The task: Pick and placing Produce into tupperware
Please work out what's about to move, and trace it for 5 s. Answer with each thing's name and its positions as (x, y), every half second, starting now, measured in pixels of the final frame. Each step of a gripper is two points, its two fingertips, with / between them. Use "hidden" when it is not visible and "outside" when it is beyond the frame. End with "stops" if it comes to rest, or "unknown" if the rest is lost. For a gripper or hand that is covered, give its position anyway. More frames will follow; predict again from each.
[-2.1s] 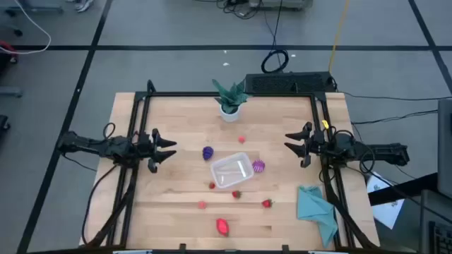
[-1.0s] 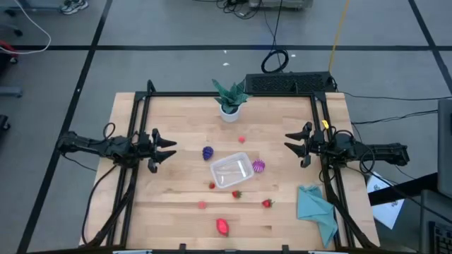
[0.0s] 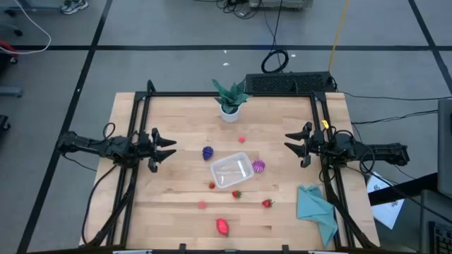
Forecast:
robot's left gripper: (177, 144)/(177, 152) (177, 143)/(176, 151) (166, 136)/(164, 146) (177, 127)/(178, 137) (179, 134)/(182, 142) (188, 142)/(192, 151) (195, 146)/(199, 155) (197, 144)/(201, 152) (194, 143)/(204, 151) (196, 149)/(207, 156) (201, 150)/(211, 157)
robot's right gripper: (284, 143)/(285, 136) (286, 141)/(286, 134) (300, 137)/(299, 129) (320, 138)/(318, 128) (289, 117)/(292, 108) stops

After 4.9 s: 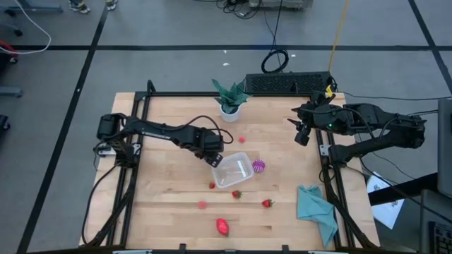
robot's left gripper: (201, 150)/(211, 158) (201, 147)/(211, 154) (202, 149)/(212, 156) (203, 150)/(213, 158) (201, 148)/(209, 156) (203, 141)/(210, 151) (200, 147)/(202, 160) (200, 150)/(201, 163) stops

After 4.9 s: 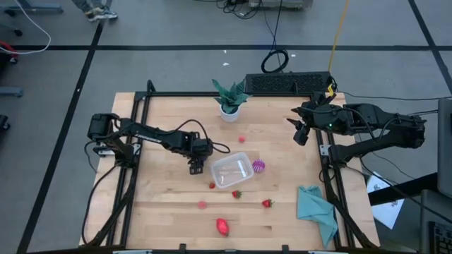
purple toy berry: hidden hidden hidden hidden hidden (221, 159) (225, 166) (229, 173) stops
robot's left gripper: (201, 150)/(202, 163) (202, 150)/(203, 162) (202, 151)/(203, 160) (202, 150)/(203, 160) (209, 140)/(210, 151) (224, 158)/(225, 171) (230, 166)/(231, 178) stops

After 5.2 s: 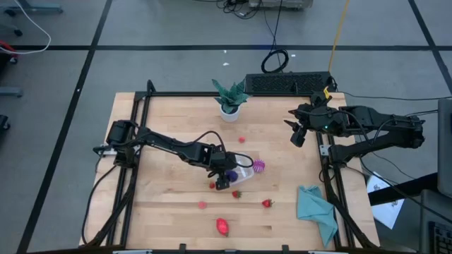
robot's left gripper: (229, 164)/(231, 178) (235, 150)/(235, 164) (234, 134)/(237, 146) (238, 139)/(240, 152) (238, 137)/(241, 149) (239, 133)/(242, 145) (240, 134)/(243, 146) stops

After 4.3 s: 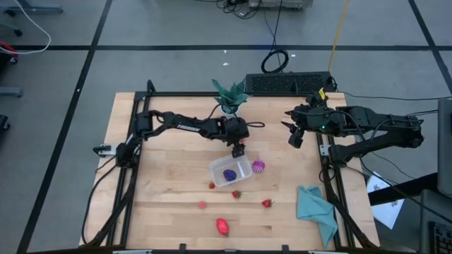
robot's left gripper: (242, 135)/(245, 146) (242, 135)/(245, 147) (240, 135)/(244, 146) (243, 129)/(247, 140) (238, 128)/(242, 138) (236, 125)/(241, 136) (230, 125)/(235, 136) (231, 126)/(236, 137) (232, 128)/(236, 139) (232, 130)/(236, 139) (233, 132)/(235, 137)

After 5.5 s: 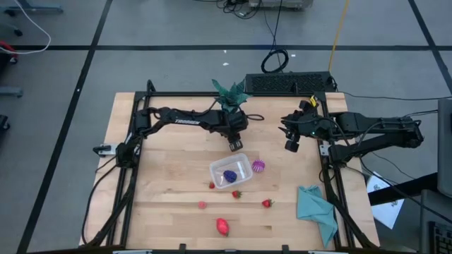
robot's left gripper: (236, 132)/(238, 136) (238, 135)/(240, 140) (230, 153)/(232, 159) (228, 170)/(229, 176) (222, 168)/(223, 174) (220, 169)/(222, 175) (220, 169)/(222, 175) (220, 168)/(222, 177) (217, 161)/(219, 169) (193, 146)/(196, 155) (181, 140)/(185, 149)
robot's right gripper: (278, 127)/(281, 119) (279, 127)/(282, 119) (280, 127)/(283, 119) (280, 127)/(283, 119) (280, 127)/(283, 119) (280, 127)/(284, 119) (281, 127)/(284, 120) (281, 127)/(284, 120) (281, 127)/(284, 120) (276, 136)/(278, 128) (265, 152)/(266, 143)

